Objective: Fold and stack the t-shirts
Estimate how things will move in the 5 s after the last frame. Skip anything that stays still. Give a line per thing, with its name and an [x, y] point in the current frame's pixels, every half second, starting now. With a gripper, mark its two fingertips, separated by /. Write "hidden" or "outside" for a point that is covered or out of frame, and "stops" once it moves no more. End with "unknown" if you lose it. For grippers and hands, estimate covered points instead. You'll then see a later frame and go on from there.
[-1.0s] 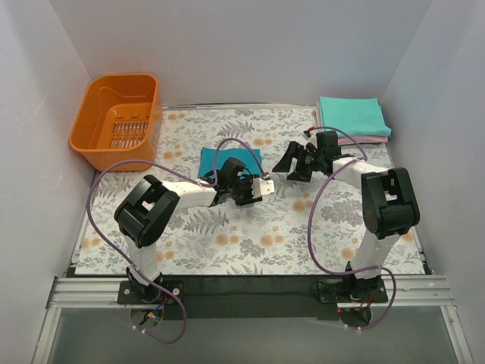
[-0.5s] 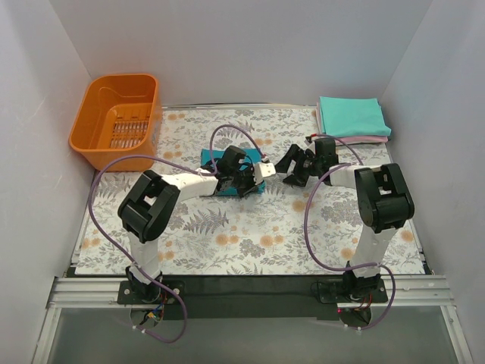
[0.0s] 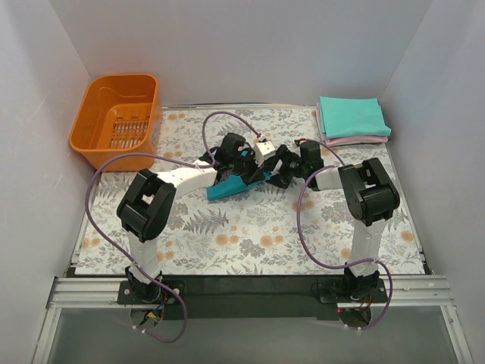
dark teal folded t-shirt: [236, 174] [236, 174] [239, 174] [243, 173] [276, 146] [309, 120] [319, 115] [326, 106] [333, 104] [340, 105] [344, 109]
robot's left gripper: [268, 183]/[268, 183] [270, 183]/[270, 183] [273, 177]/[273, 177] [264, 176]/[269, 176] [232, 159]/[245, 153] [231, 165]/[244, 159] stops
robot's right gripper: [258, 167]/[266, 178] [257, 167]/[259, 170] [254, 163]/[258, 168] [259, 162]/[259, 162] [285, 133]/[286, 133] [317, 105]/[317, 105] [326, 99]/[326, 99] [330, 90]/[331, 90] [344, 87]/[345, 87] [357, 89]/[357, 88] [363, 98]/[363, 98]

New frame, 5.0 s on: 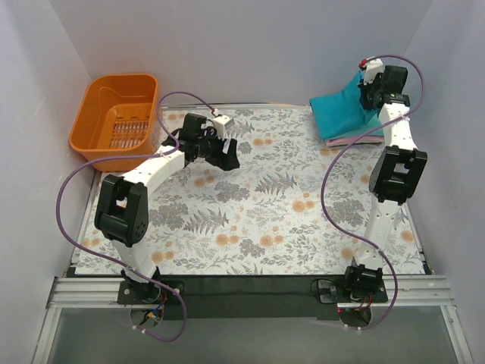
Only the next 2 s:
robot's left gripper: [231, 165]/[245, 160] [231, 166]/[244, 161] [231, 163]/[245, 158] [231, 160]/[245, 154] [229, 149]/[247, 139]
robot's right gripper: [363, 98]/[363, 98] [367, 105]/[368, 105] [369, 108]/[387, 101] [369, 99]/[390, 90] [340, 135]/[360, 131]

